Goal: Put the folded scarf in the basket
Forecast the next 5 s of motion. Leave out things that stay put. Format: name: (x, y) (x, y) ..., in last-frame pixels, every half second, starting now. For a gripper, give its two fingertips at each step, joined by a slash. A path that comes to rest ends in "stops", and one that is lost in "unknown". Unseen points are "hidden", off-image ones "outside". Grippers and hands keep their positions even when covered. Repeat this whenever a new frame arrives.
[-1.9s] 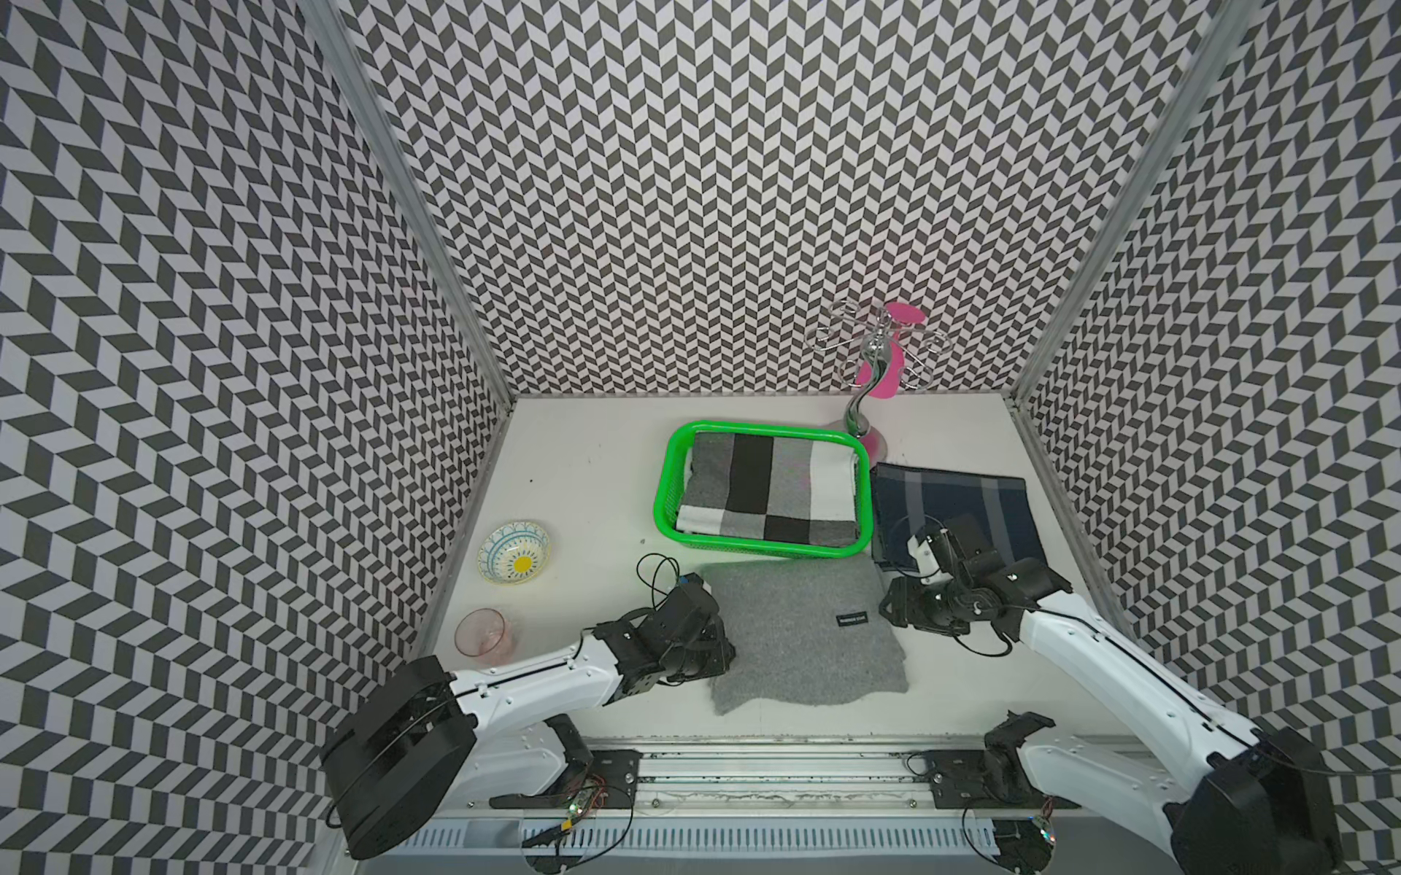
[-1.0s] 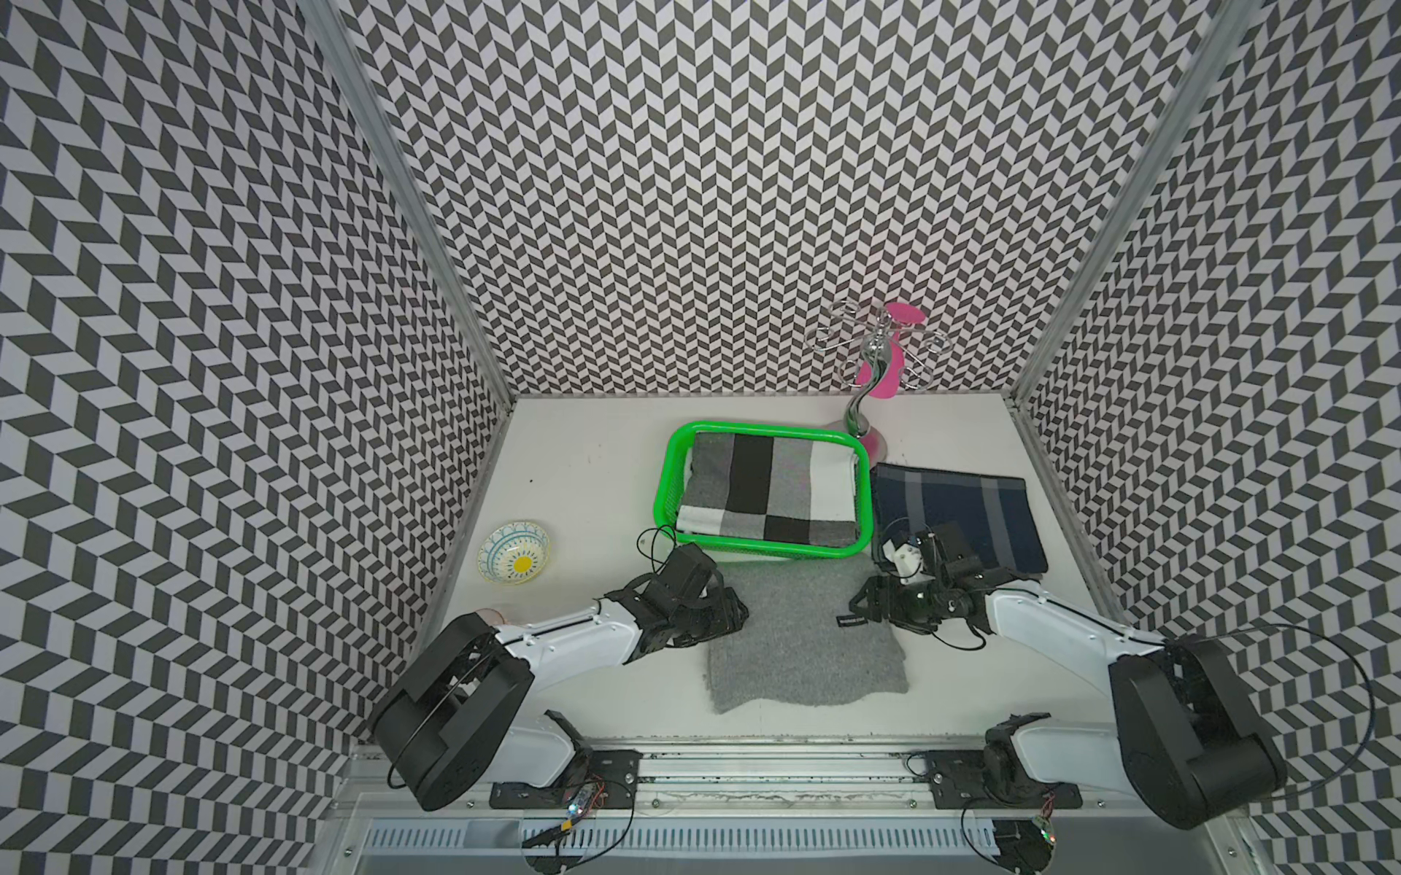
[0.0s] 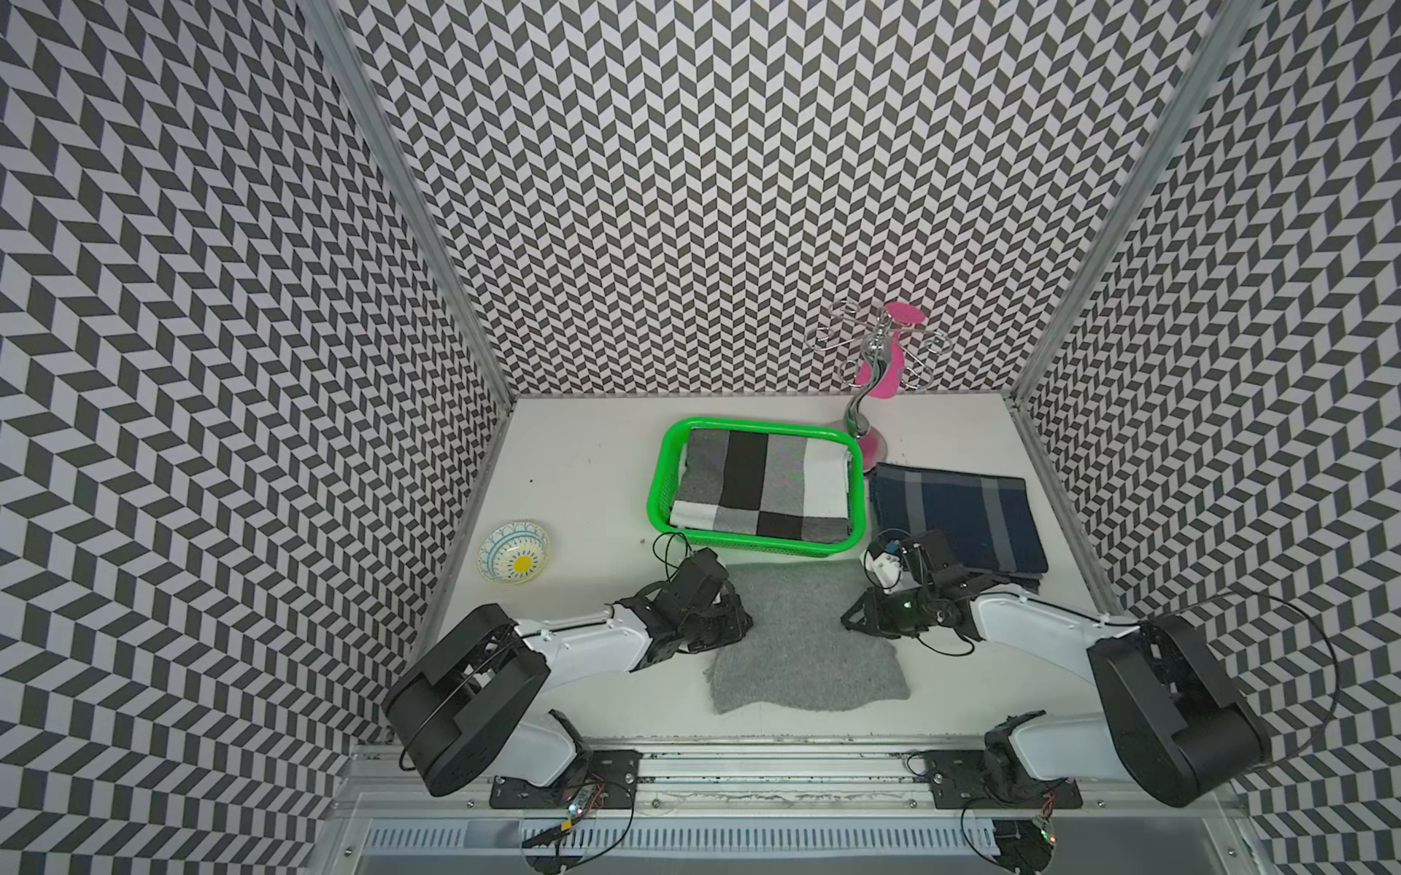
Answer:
grey folded scarf: (803, 634) (805, 614) (800, 575) (777, 490) (767, 480) stops
robot's left gripper: (747, 625)/(751, 624) (754, 605)/(759, 604) (753, 537)/(758, 536) (728, 461)/(733, 460) (723, 448)/(727, 447) (717, 460)/(722, 459) (701, 462)/(718, 458) (687, 457)/(707, 453) (676, 453)/(705, 447) (656, 428)/(694, 418) (663, 493)/(701, 482)
robot's right gripper: (842, 623)/(847, 624) (846, 616)/(850, 617) (842, 560)/(846, 560) (811, 472)/(816, 473) (809, 472)/(814, 472) (812, 474)/(821, 475) (816, 472)/(835, 473) (843, 462)/(865, 464) (848, 473)/(871, 475) (899, 493)/(924, 500) (890, 524)/(916, 530)

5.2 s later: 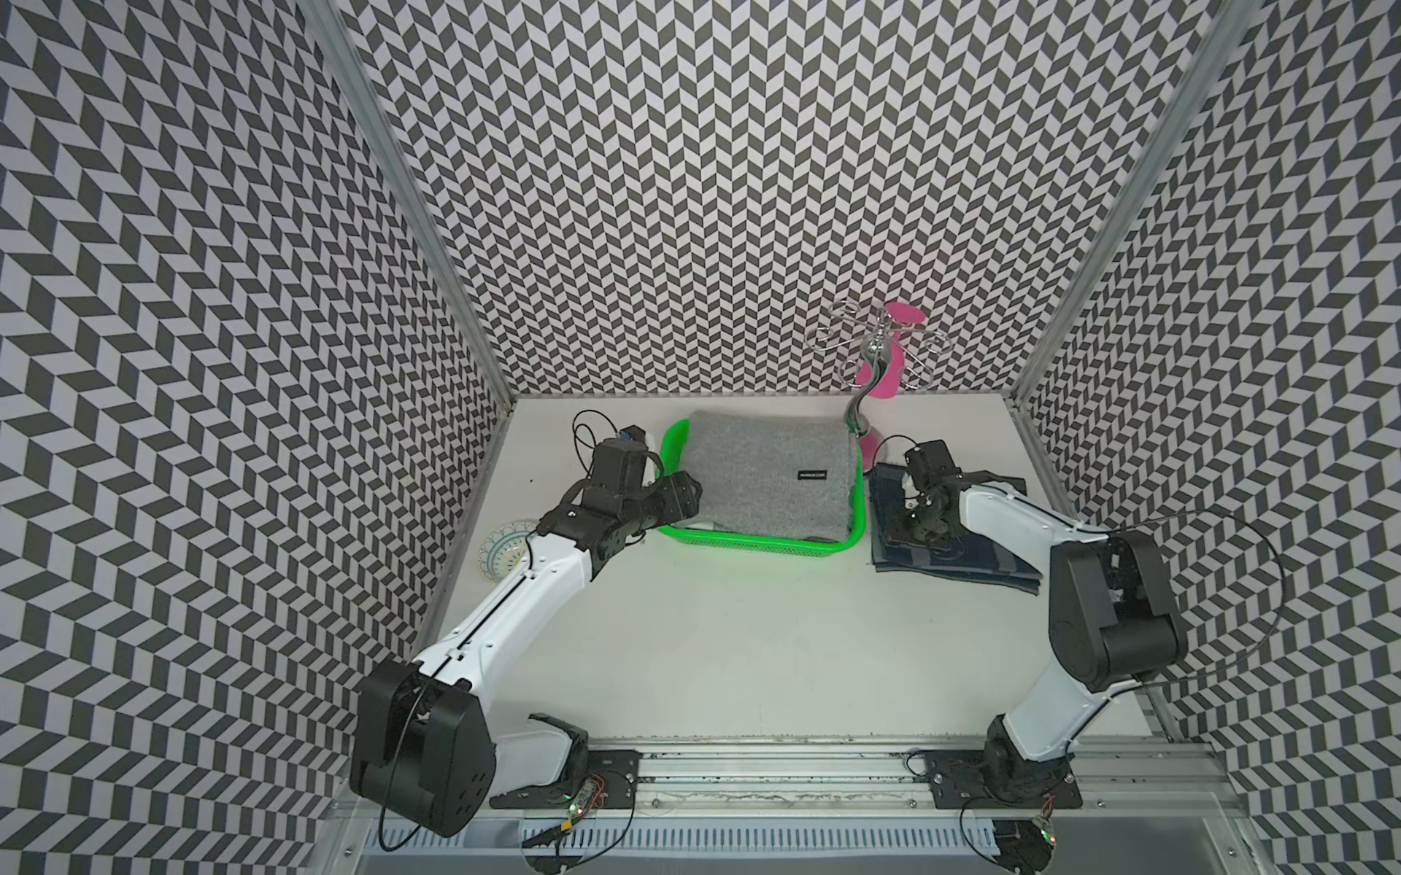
navy striped folded scarf: (955, 521) (955, 521) (944, 552) (929, 615) (894, 644) (885, 646) (884, 645) (886, 646) (893, 647) (821, 643) (800, 642)
robot's left gripper: (663, 499)/(700, 488) (664, 506)/(701, 496) (667, 518)/(703, 508) (679, 555)/(713, 546) (697, 592)/(730, 582) (718, 609)/(751, 601) (765, 627)/(802, 625) (791, 623)/(827, 623) (826, 646)/(829, 646) (746, 640)/(749, 640) (717, 645)/(720, 645)
robot's right gripper: (883, 538)/(908, 542) (885, 551)/(897, 553) (895, 591)/(900, 592) (875, 672)/(881, 673) (824, 678)/(832, 677) (790, 654)/(818, 653) (863, 622)/(890, 628) (873, 619)/(900, 625) (875, 617)/(902, 621) (858, 631)/(886, 634) (850, 623)/(881, 629)

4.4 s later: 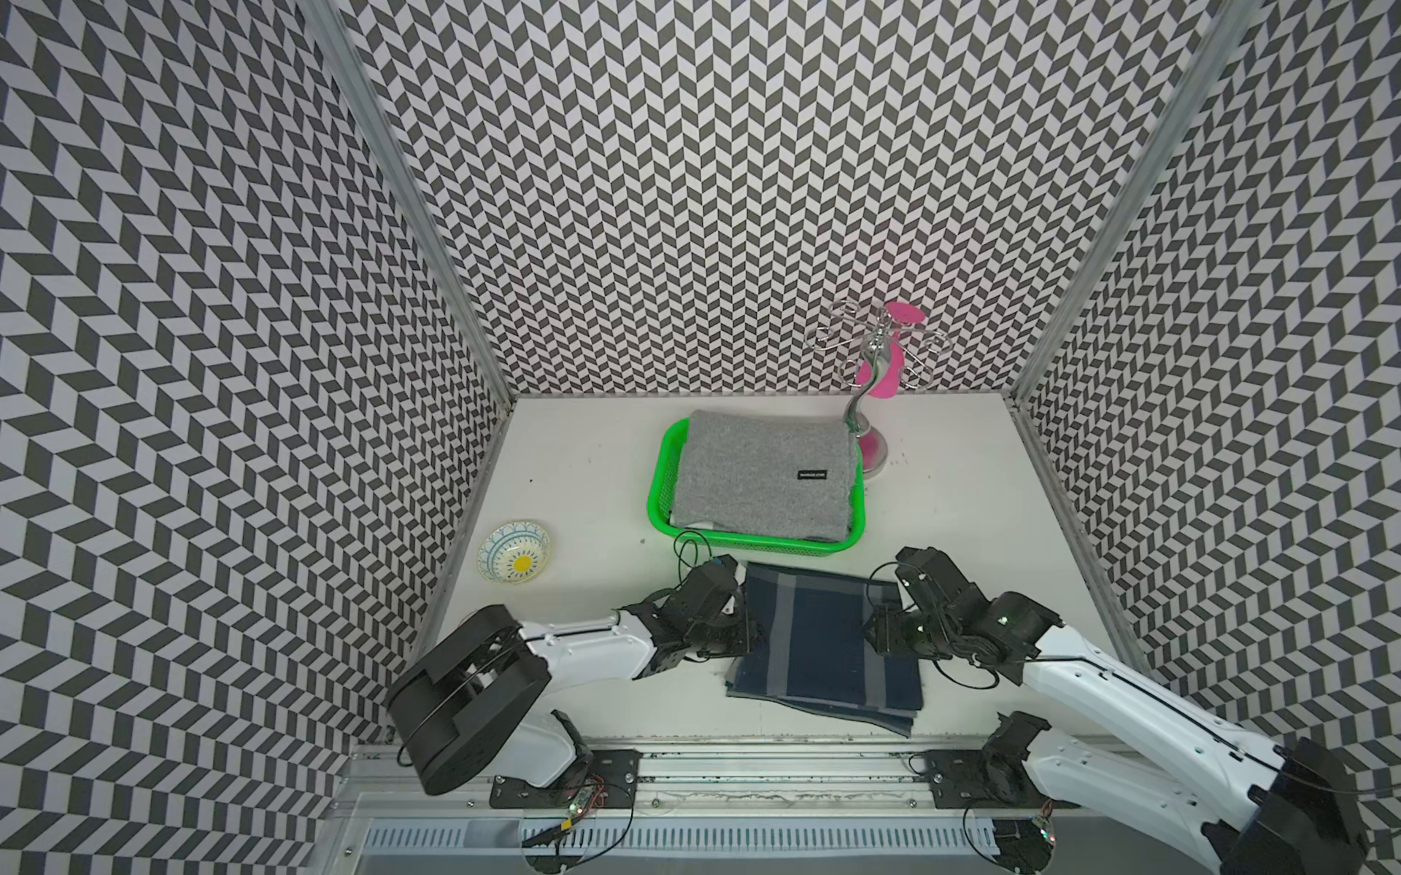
navy striped folded scarf: (825, 643) (805, 642) (784, 641) (784, 639) (782, 641) (783, 637) (789, 602) (789, 509) (778, 479) stops
robot's left gripper: (762, 637)/(765, 637) (721, 649)/(724, 648) (707, 642)/(725, 638) (719, 628)/(741, 623) (723, 633)/(727, 632) (726, 628)/(731, 627) (749, 570)/(753, 570) (741, 484)/(746, 483) (726, 460)/(730, 459) (716, 459)/(721, 458) (703, 466)/(717, 462)
robot's right gripper: (864, 633)/(892, 636) (849, 624)/(879, 629) (840, 635)/(868, 640) (824, 635)/(849, 639) (821, 637)/(833, 639) (834, 643)/(838, 643) (831, 590)/(835, 590) (838, 497)/(842, 497) (827, 467)/(831, 468) (820, 477)/(824, 477) (817, 478)/(832, 478)

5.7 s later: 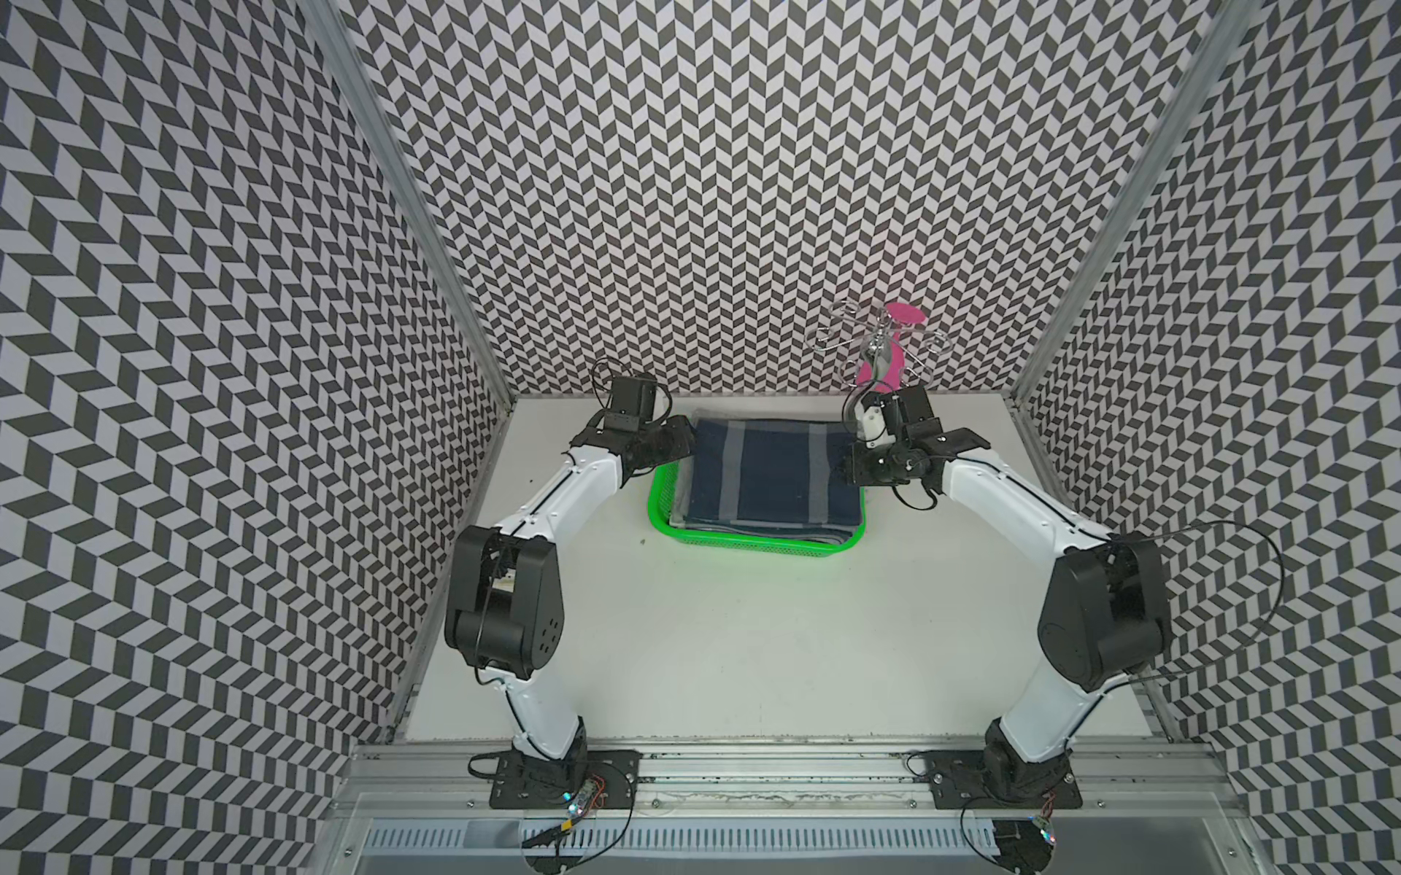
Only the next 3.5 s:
robot's left gripper: (676, 443)/(699, 435) (686, 401)/(706, 396) (713, 460)/(727, 456) (706, 456)/(724, 451) (581, 428)/(634, 423) (583, 509)/(632, 511) (575, 505)/(624, 506) (569, 501)/(624, 501)
robot's right gripper: (838, 467)/(860, 468) (852, 451)/(873, 452) (834, 466)/(844, 467) (834, 472)/(848, 473) (894, 444)/(949, 443) (928, 517)/(984, 522) (921, 500)/(975, 502) (920, 497)/(974, 498)

